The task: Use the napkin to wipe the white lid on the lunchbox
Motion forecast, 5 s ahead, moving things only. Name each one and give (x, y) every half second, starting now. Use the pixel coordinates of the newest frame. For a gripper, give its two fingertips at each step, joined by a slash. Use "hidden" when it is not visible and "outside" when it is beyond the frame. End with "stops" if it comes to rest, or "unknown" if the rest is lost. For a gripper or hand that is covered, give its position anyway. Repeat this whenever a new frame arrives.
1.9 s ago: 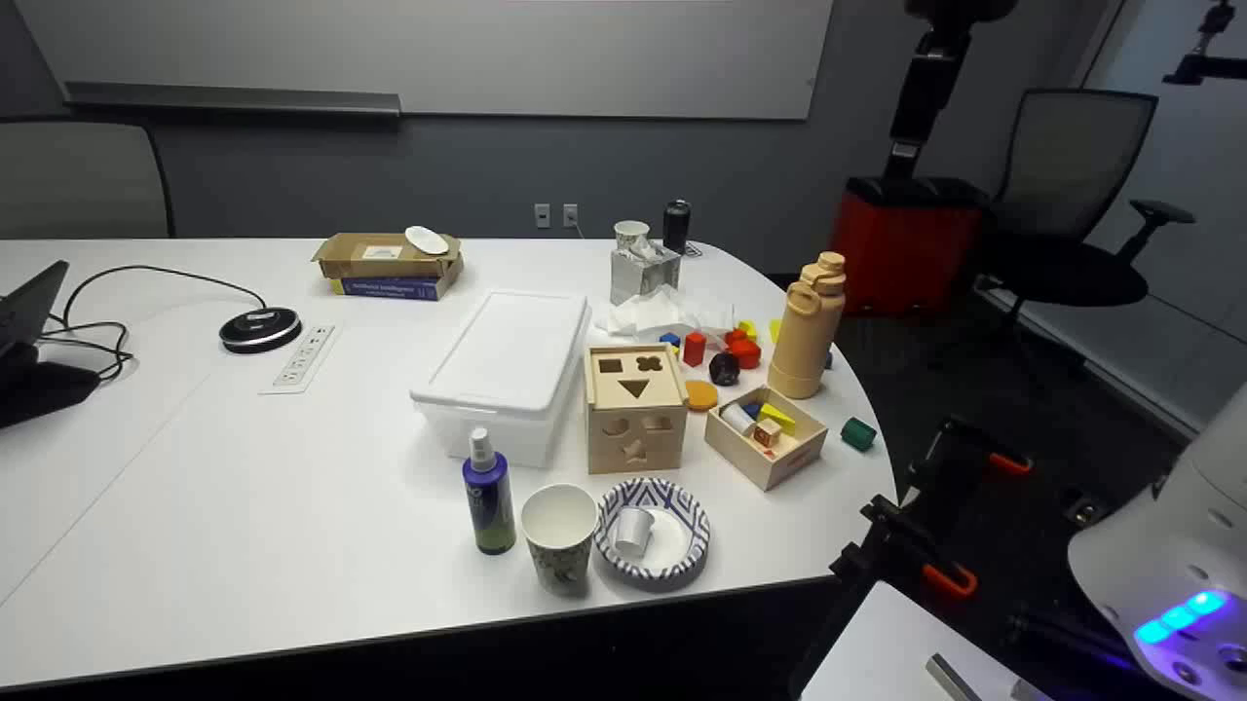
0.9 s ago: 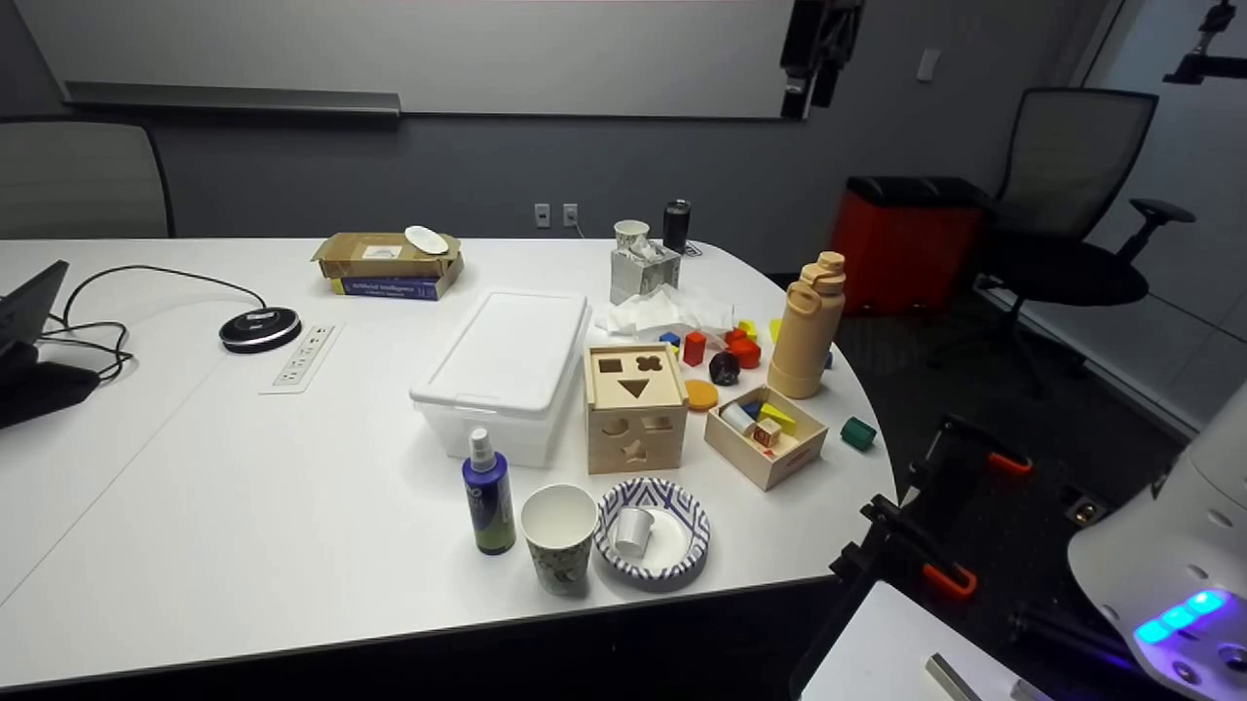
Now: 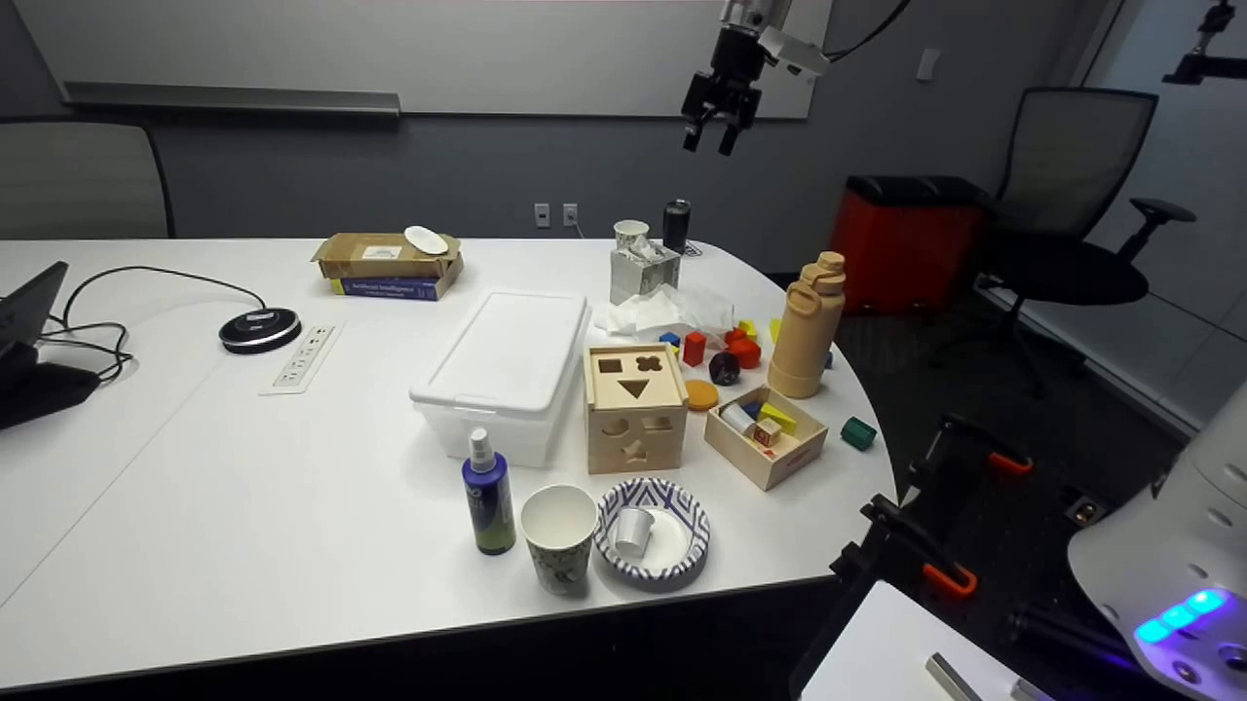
white paper napkin: (698, 312) (698, 312) (698, 312) (698, 312) (695, 314) (694, 315) (692, 314) (678, 301) (643, 272) (584, 261) (544, 297)
gripper: (723, 155)/(691, 152) (717, 222)/(686, 223) (715, 259)/(684, 264) (725, 285)/(694, 291) (730, 314)/(710, 319) (714, 316)/(713, 316) (715, 315)/(714, 315) (693, 288)/(693, 288) (648, 232)/(648, 232) (585, 217)/(585, 217) (542, 268)/(542, 268)

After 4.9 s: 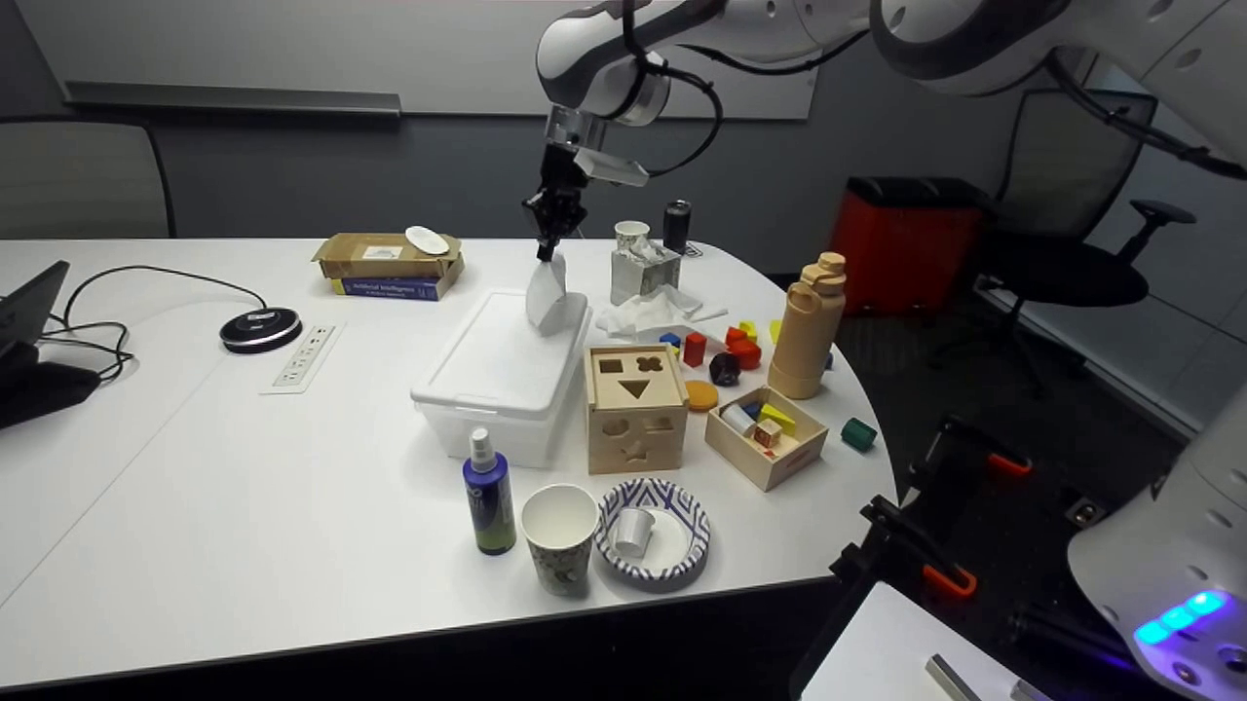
white paper napkin: (546, 294) (533, 317) (520, 340) (529, 340) (526, 315) (524, 317) (523, 336) (521, 351) (519, 340) (516, 330) (523, 324)
gripper: (544, 260)/(544, 260) (528, 310)/(527, 310) (509, 308)/(508, 308) (532, 298)/(532, 298) (548, 273)/(547, 273) (544, 274)/(544, 274) (552, 332)/(552, 332) (540, 360)/(540, 360) (533, 355)/(533, 356) (533, 322)/(533, 322) (561, 300)/(561, 300)

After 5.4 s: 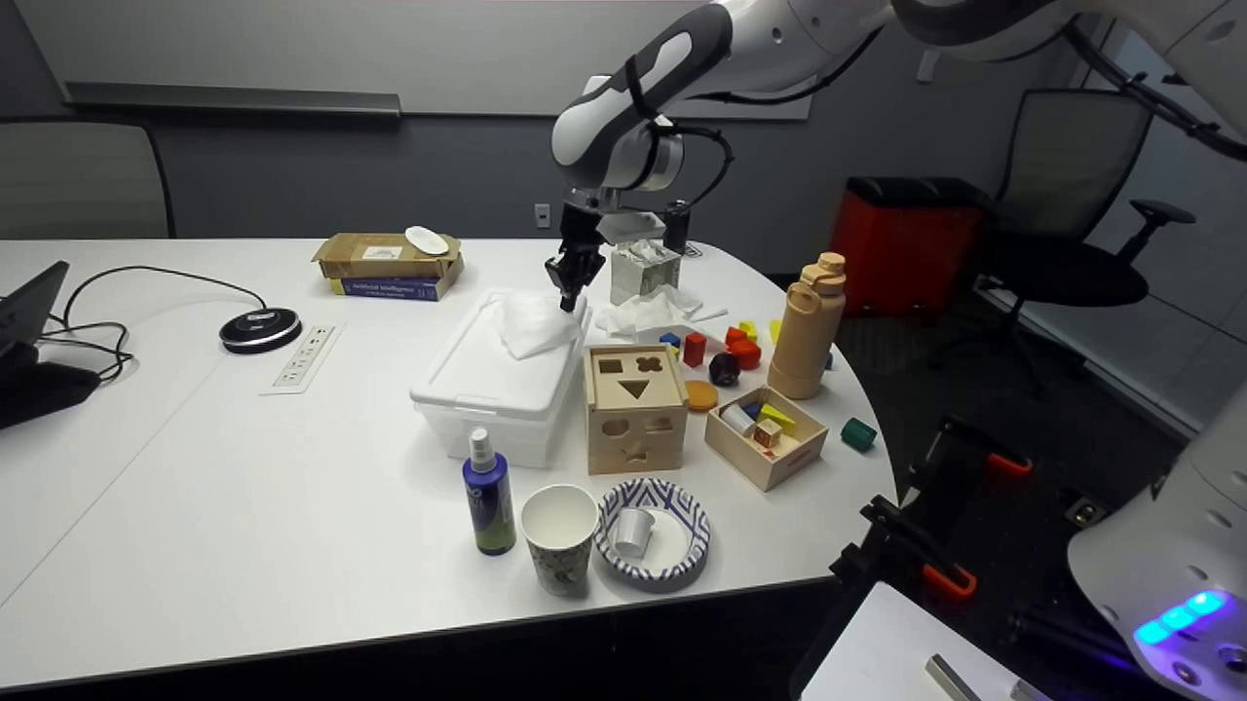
white paper napkin: (536, 323) (524, 336) (512, 350) (502, 352) (514, 337) (534, 320) (582, 288) (645, 250) (672, 267) (678, 299) (679, 306)
gripper: (568, 308)/(568, 308) (563, 347)/(562, 347) (538, 371)/(538, 371) (528, 358)/(528, 358) (542, 323)/(541, 323) (564, 289)/(564, 289) (587, 220)/(587, 220) (663, 194)/(663, 194) (685, 233)/(685, 233) (687, 252)/(685, 252) (680, 214)/(656, 213)

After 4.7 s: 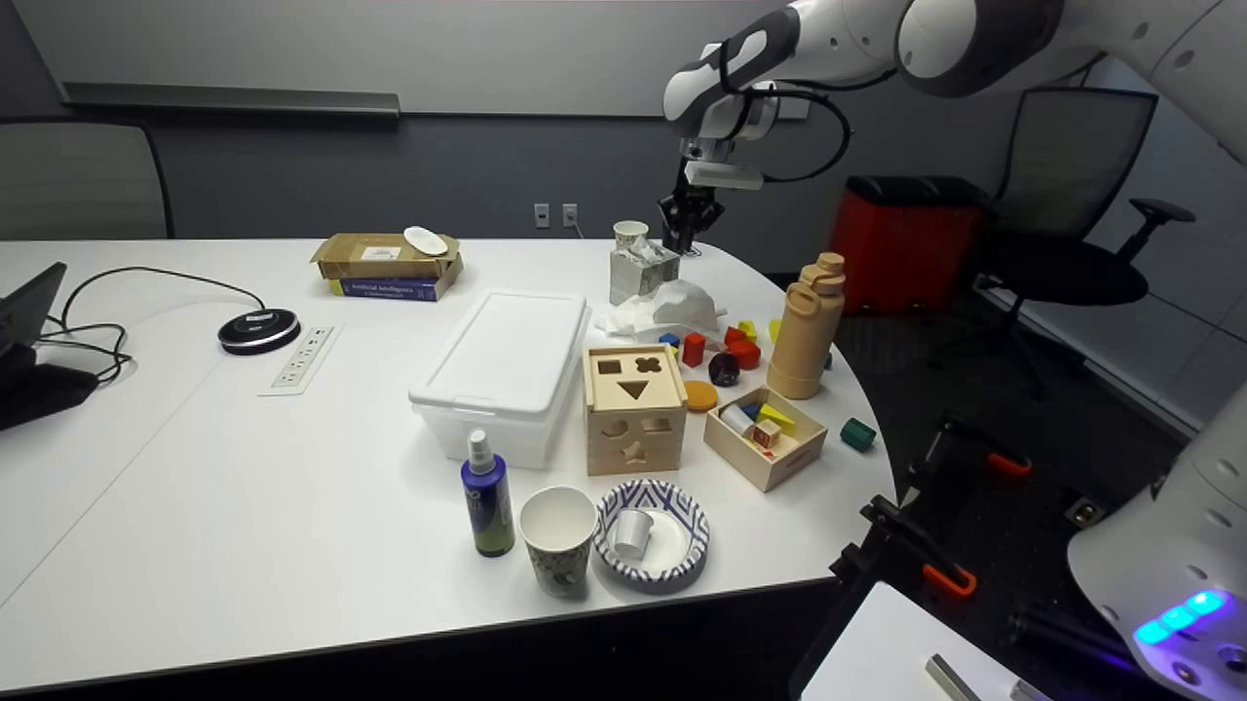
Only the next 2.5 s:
gripper: (687, 247)/(678, 247) (675, 190)/(643, 189) (649, 134)/(609, 135) (649, 152)/(612, 160) (665, 179)/(630, 191) unknown

